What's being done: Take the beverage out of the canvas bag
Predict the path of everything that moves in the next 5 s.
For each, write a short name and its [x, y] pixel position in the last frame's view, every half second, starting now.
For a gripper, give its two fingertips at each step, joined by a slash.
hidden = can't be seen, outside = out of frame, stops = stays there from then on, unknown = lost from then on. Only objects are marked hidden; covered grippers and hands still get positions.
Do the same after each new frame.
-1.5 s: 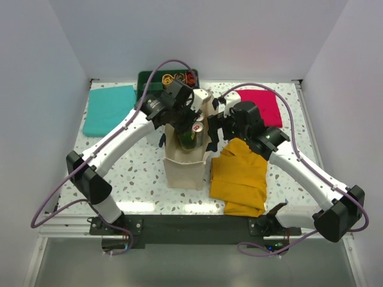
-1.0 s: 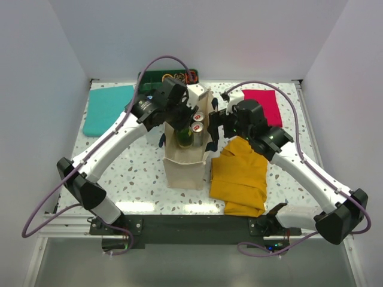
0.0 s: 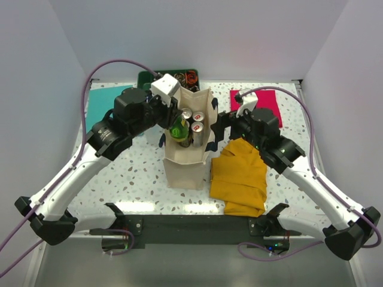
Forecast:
green glass bottle: [178, 126] [169, 120] [161, 114] [141, 121] [147, 124] [155, 127] [159, 129] [163, 130] [164, 131] stops
robot's left gripper: [176, 105]/[182, 110] [173, 99]/[180, 103] [157, 91]/[165, 95] [133, 91]/[142, 93] [144, 103]/[152, 105] [152, 105]/[159, 107] [159, 108]/[165, 110] [161, 112]/[168, 114] [163, 114]/[169, 116] stops

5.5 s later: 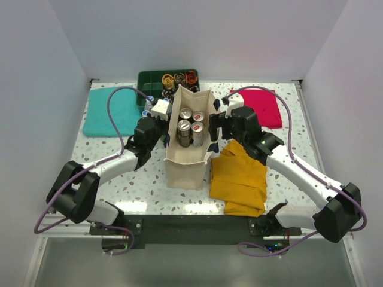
robot's left gripper: [165, 115]/[171, 117] [162, 111]/[174, 114] [155, 105]/[176, 110] [151, 99]/[173, 104] [150, 99]/[172, 105] [168, 104]/[186, 116] [173, 110]/[189, 123] [176, 104]/[191, 118] [174, 107]/[190, 120] [181, 117]/[196, 130] [189, 118]/[202, 133]
robot's right gripper: [209, 128]/[230, 122] [210, 128]/[231, 122] [212, 126]/[233, 120] [212, 126]/[233, 120] [212, 126]/[233, 120] [214, 126]/[234, 120] [212, 129]/[219, 126] [207, 130]/[222, 122] [209, 123]/[225, 116] [213, 117]/[230, 112] [209, 109]/[227, 105]

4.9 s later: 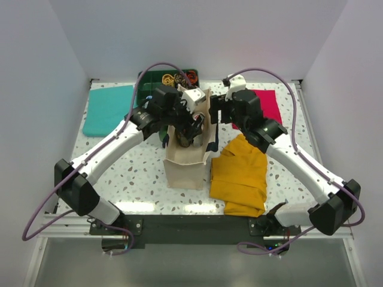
robot's left gripper: [188, 117]/[202, 132] [189, 120]/[202, 134] [193, 117]/[206, 131] [192, 119]/[205, 132] [193, 123]/[205, 136] [194, 123]/[207, 137] [195, 124]/[207, 138] [197, 125]/[207, 137] stops

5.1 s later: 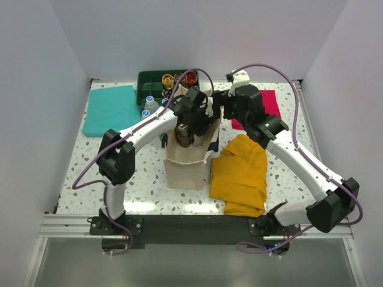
silver can with red tab: [199, 135] [198, 138] [198, 137] [198, 135] [199, 132] [199, 128] [200, 126] [201, 124] [202, 123] [199, 122] [190, 107]
robot's left gripper: [199, 126]/[206, 134] [199, 128]/[206, 136] [199, 127]/[206, 135] [198, 124]/[206, 132] [197, 120]/[205, 129] [197, 117]/[205, 126] [198, 113]/[207, 123] [198, 111]/[207, 121] [199, 110]/[208, 120] [197, 108]/[207, 118] [183, 91]/[195, 100]
robot's right gripper: [213, 106]/[233, 101] [213, 106]/[232, 102] [211, 105]/[231, 101] [208, 104]/[228, 100] [206, 102]/[226, 98] [204, 99]/[224, 95] [204, 95]/[224, 91] [204, 94]/[224, 90] [205, 96]/[224, 90] [206, 103]/[224, 93] [217, 114]/[237, 104]

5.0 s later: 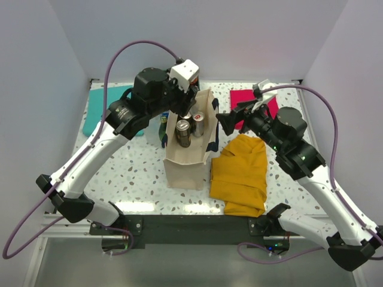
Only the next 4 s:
silver can with red tab: [190, 107] [183, 106] [171, 98] hidden [154, 136] [155, 138] [156, 140] [160, 143] [163, 145]
robot's left gripper: [183, 91]/[195, 100] [175, 88]/[187, 98] [157, 84]/[172, 92] [142, 100]/[158, 107] [148, 123]/[162, 128] [146, 126]/[159, 130] [147, 132]/[159, 135] [153, 133]/[165, 136] [157, 136]/[169, 139]
robot's right gripper: [217, 114]/[236, 104] [225, 110]/[249, 106] [234, 110]/[258, 110] stops

